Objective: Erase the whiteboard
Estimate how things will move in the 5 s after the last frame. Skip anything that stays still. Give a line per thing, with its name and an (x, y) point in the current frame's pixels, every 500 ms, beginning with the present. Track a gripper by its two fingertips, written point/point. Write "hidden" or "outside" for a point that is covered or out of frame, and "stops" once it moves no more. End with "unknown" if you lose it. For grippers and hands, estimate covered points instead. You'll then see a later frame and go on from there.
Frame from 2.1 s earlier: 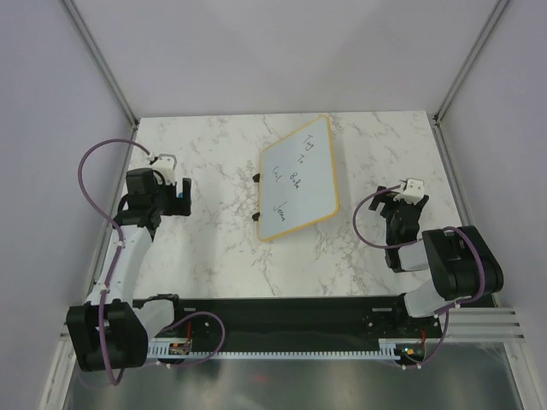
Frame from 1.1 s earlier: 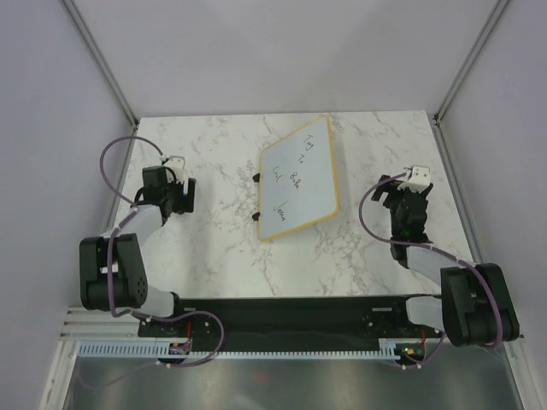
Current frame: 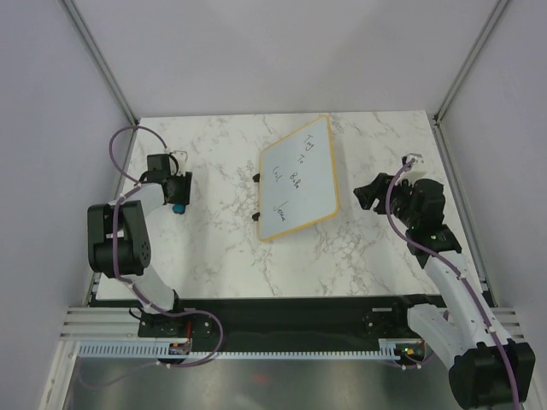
blue eraser: (179, 206) (179, 206) (179, 206) (179, 206) (179, 205) (181, 203) (197, 190) (235, 166) (272, 148) (296, 147) (304, 145)
robot's left gripper: (172, 197)/(188, 198) (174, 197)/(187, 199) (174, 202)/(187, 204) (171, 201)/(186, 202) (174, 201)/(183, 202) (176, 202)/(182, 202) (185, 186)/(191, 187) (231, 157)/(237, 160) (272, 143)/(277, 146) (296, 143)/(300, 147) (301, 141)/(305, 145)
robot's right gripper: (356, 189)/(373, 190) (352, 198)/(368, 198) (351, 204)/(367, 204) (350, 207)/(366, 207) (350, 207)/(366, 208) (349, 208)/(364, 208) (340, 208)/(354, 208) (325, 204)/(336, 204) (329, 201)/(336, 201) (332, 201)/(335, 202) (329, 198)/(332, 199)

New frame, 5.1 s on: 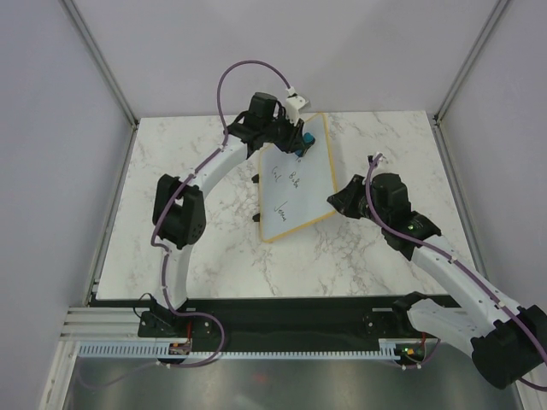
blue eraser: (305, 144) (305, 143) (305, 149) (312, 155) (303, 163) (299, 171) (305, 169) (291, 160) (297, 191) (280, 173) (278, 188)
robot's left gripper: (302, 142)/(306, 146) (298, 134)/(302, 137) (303, 148)/(307, 151) (309, 152)/(313, 155) (283, 153)/(287, 155) (305, 175)/(308, 179) (301, 160)/(304, 164) (287, 157)/(291, 159) (297, 190)/(299, 194) (282, 172)/(285, 174) (270, 171)/(274, 174)

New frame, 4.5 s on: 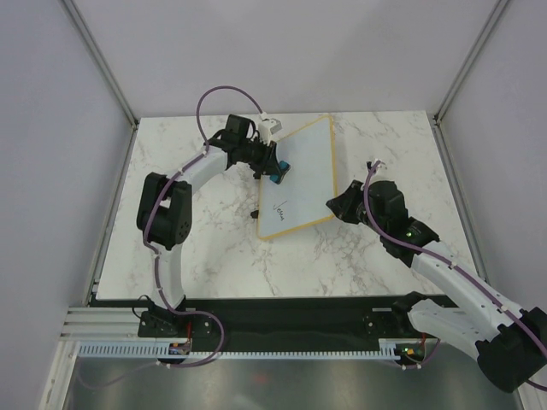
blue eraser: (279, 172) (278, 189) (279, 205) (285, 218) (288, 228) (277, 210) (270, 185) (272, 168) (267, 170) (273, 162) (275, 174)
robot's left gripper: (279, 171)/(282, 173) (271, 173)/(274, 175) (279, 204)/(283, 207) (286, 213)/(289, 217) (287, 226)/(289, 230) (268, 205)/(271, 207) (269, 187)/(272, 189) (272, 157)/(276, 160) (265, 171)/(269, 174) (269, 165)/(272, 168) (278, 160)/(282, 162)

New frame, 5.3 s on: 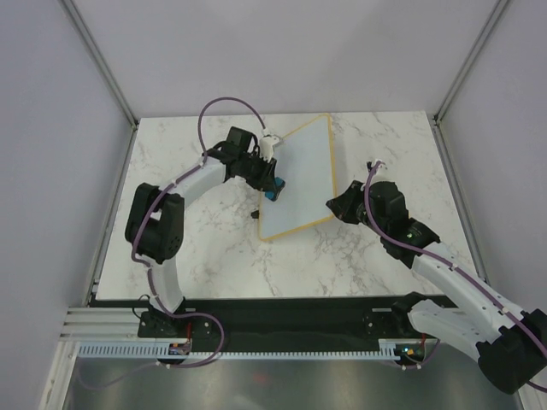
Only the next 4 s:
blue eraser: (274, 189) (259, 226) (221, 221) (209, 225) (201, 224) (186, 220) (185, 220) (185, 220) hidden
robot's left gripper: (274, 187)/(277, 190) (259, 222)/(262, 225) (219, 217)/(223, 219) (205, 221)/(210, 223) (201, 223)/(205, 224) (183, 217)/(188, 219) (175, 212)/(199, 222) (182, 200)/(206, 211) (184, 220)/(208, 232)
robot's right gripper: (329, 202)/(331, 203) (329, 202)/(331, 203) (330, 203)/(332, 204) (329, 200)/(331, 201) (323, 200)/(333, 203) (318, 197)/(341, 201) (323, 196)/(348, 198) (363, 174)/(395, 180) (388, 208)/(415, 221)

